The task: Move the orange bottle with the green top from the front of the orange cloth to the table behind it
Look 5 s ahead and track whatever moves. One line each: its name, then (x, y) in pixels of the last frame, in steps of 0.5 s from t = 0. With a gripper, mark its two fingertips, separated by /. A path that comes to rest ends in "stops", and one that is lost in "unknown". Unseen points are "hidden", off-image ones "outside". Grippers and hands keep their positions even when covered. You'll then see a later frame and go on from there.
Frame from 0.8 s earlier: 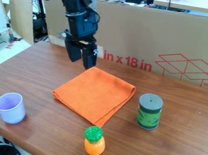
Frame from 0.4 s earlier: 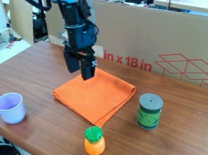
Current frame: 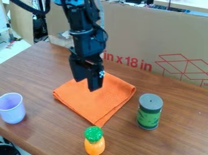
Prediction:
orange bottle with green top: (94, 141) (94, 141) (94, 141) (94, 141) (94, 141) (95, 142) (89, 129) (74, 94) (59, 60) (59, 63) (58, 67)
black robot gripper: (80, 80)/(94, 90) (89, 94)/(104, 108) (94, 103)/(108, 121) (89, 112)/(103, 131) (88, 125)/(101, 145) (89, 132)/(100, 148) (83, 123)/(94, 135) (67, 90)/(78, 98) (51, 57)/(62, 61) (52, 61)/(63, 64) (53, 64)/(63, 67)

